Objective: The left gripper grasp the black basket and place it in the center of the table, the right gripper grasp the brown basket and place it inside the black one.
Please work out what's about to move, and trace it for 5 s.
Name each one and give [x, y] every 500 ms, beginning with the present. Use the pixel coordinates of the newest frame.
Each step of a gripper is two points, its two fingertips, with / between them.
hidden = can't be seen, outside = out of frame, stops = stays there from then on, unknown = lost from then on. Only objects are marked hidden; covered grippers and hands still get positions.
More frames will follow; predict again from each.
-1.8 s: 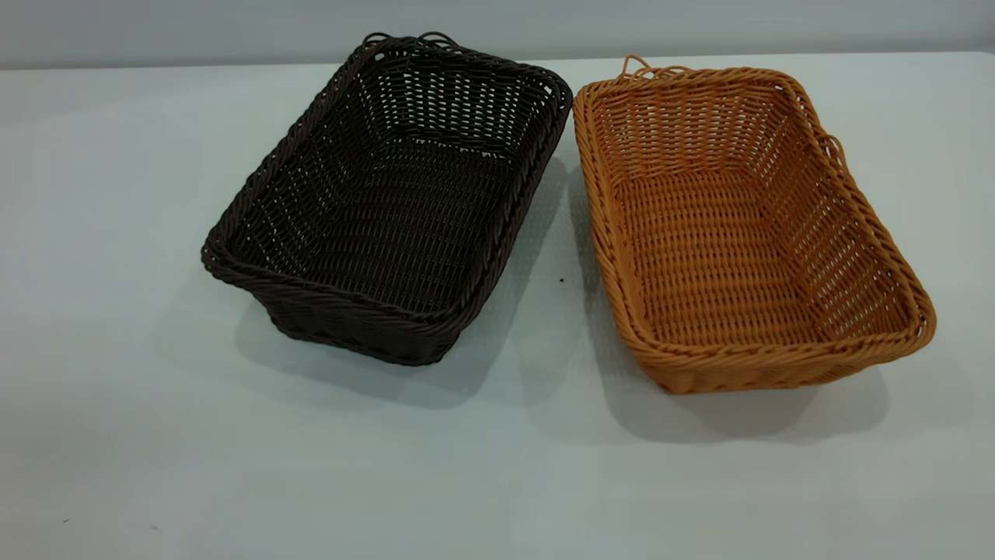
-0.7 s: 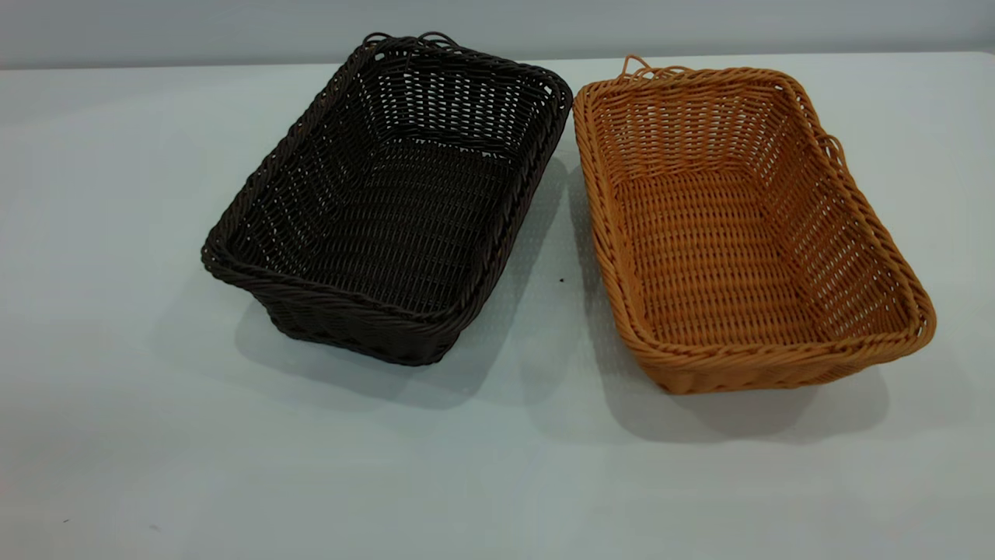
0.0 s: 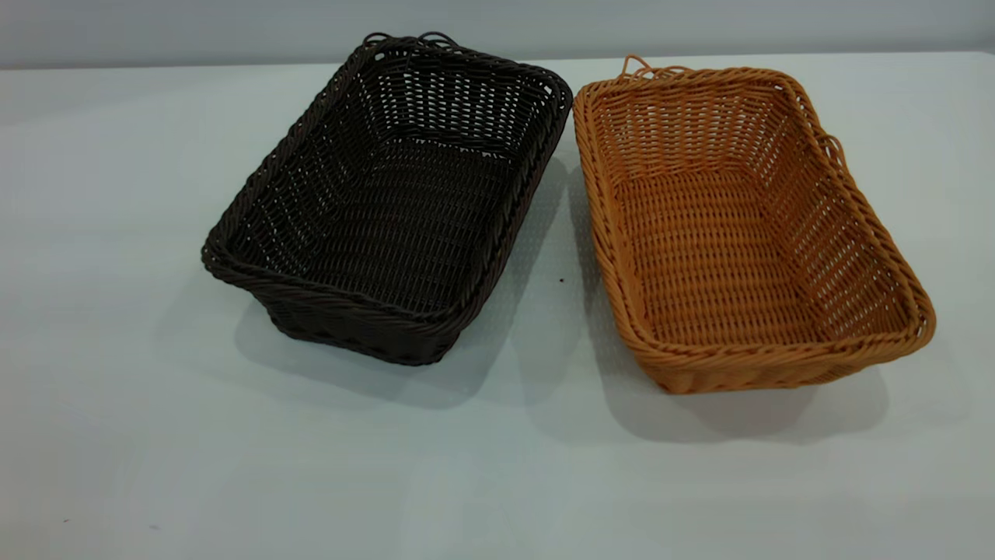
black wicker basket: [390, 204] [390, 204] [390, 204] [390, 204] [382, 193] [321, 119] [277, 66] [269, 82] [300, 123] [437, 222] [478, 244]
brown wicker basket: [742, 230] [742, 230] [742, 230] [742, 230] [746, 232] [748, 233] [748, 233] [676, 224] [786, 37] [821, 1] [821, 0]
robot's left gripper: outside outside [184, 73]/[238, 82] [296, 135]/[341, 148] [326, 162]/[337, 165] outside/[238, 2] outside outside [277, 1]/[281, 7] [494, 134]/[493, 143] [514, 128]/[513, 163]
robot's right gripper: outside outside outside outside outside [780, 288]/[863, 358] [748, 344]/[811, 411] [802, 309]/[809, 316] [961, 39]/[966, 46] outside outside

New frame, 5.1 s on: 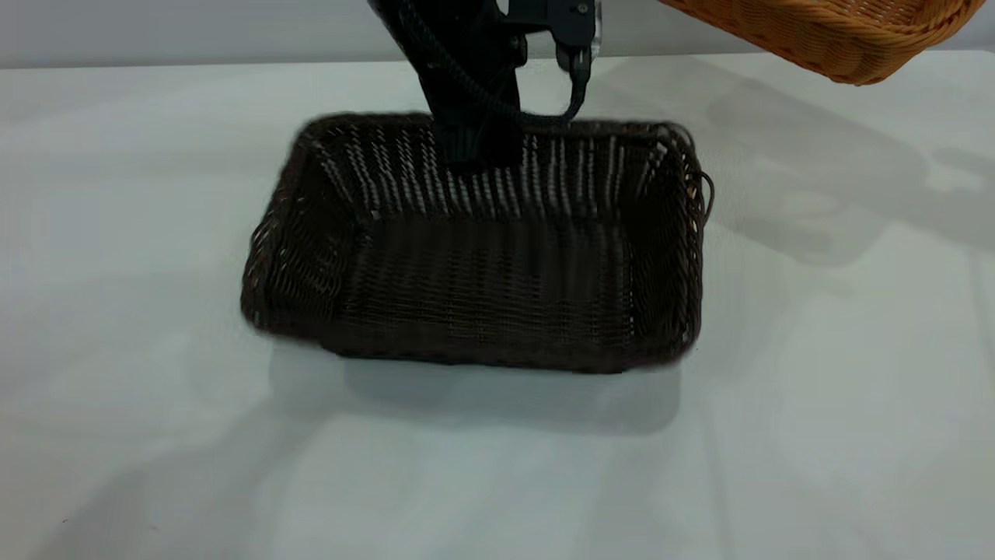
brown wicker basket: [821, 0] [757, 3] [521, 77] [449, 126] [459, 179] [467, 201] stops
robot's left gripper: [516, 115]/[516, 159] outside outside outside outside outside outside outside stops
robot's right gripper: outside outside [696, 44]/[703, 50] [650, 91]/[657, 95] [656, 146]/[664, 150] [669, 181]/[679, 186] [650, 150]/[715, 178] outside outside stops

